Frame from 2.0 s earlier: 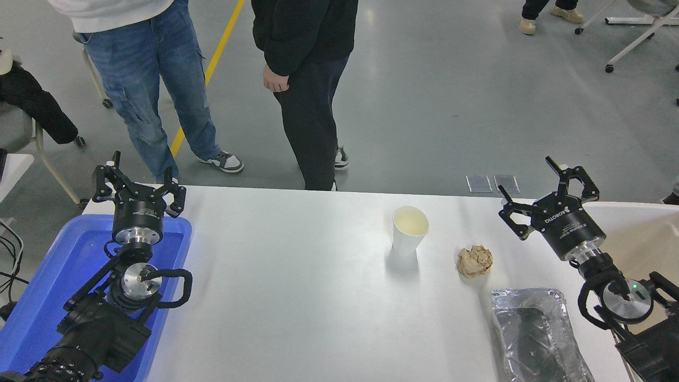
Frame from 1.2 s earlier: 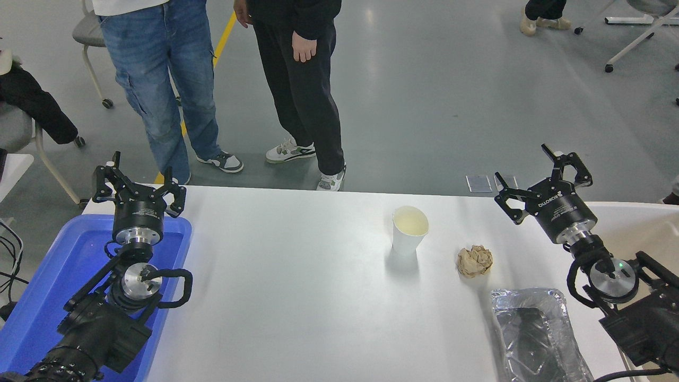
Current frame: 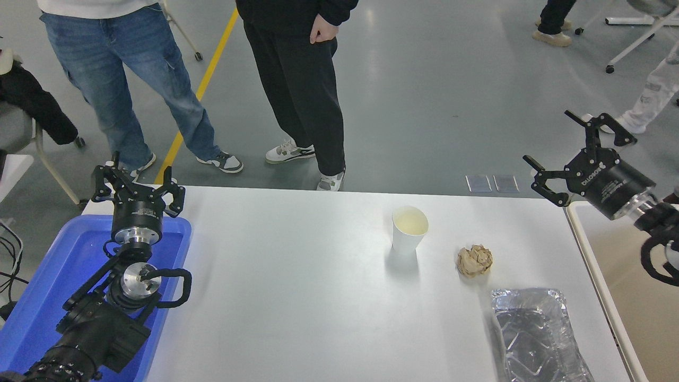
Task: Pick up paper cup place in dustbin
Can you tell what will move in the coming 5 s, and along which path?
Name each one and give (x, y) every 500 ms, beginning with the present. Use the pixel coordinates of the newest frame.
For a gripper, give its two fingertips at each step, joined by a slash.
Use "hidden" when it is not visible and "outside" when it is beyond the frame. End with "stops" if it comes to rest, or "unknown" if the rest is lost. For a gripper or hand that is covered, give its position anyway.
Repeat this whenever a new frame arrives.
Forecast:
robot's right gripper: (565, 112)/(528, 155) (581, 101)/(562, 155) (592, 94)/(590, 147) (564, 138)/(589, 175) (553, 129)/(597, 153) (522, 145)/(581, 150) (480, 205)/(541, 198) (452, 208)/(512, 201) (426, 180)/(480, 172) (399, 170)/(444, 161) (405, 191)/(445, 182)

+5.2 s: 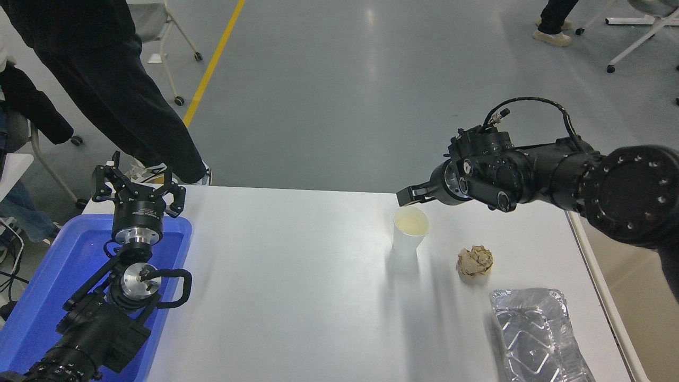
white paper cup: (408, 230) (408, 230) (410, 230) (414, 229) (415, 223) (422, 201) (456, 163) (516, 104) (605, 23) hidden hidden
robot's right gripper: (409, 201)/(448, 193) (415, 215)/(452, 209) (426, 223)/(446, 220) (437, 227)/(437, 227) (432, 222)/(432, 222) (433, 200)/(433, 200) (479, 158)/(479, 158) (510, 104)/(510, 104) outside outside outside

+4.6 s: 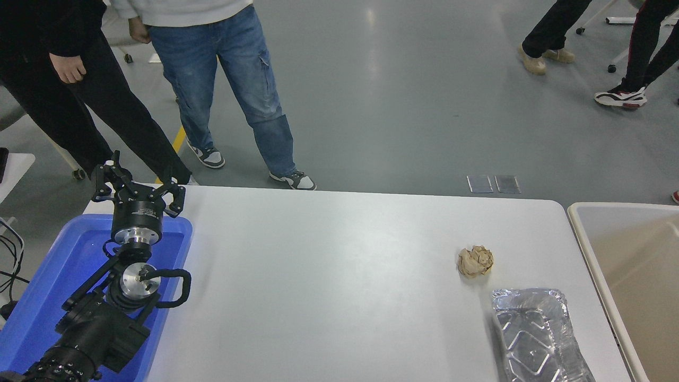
robot's right gripper: outside outside outside outside outside (661, 184)/(676, 228) (626, 157)/(654, 196) (541, 126)/(589, 143) (440, 155)/(494, 147) (432, 219)/(489, 207) (474, 220)/(536, 218)

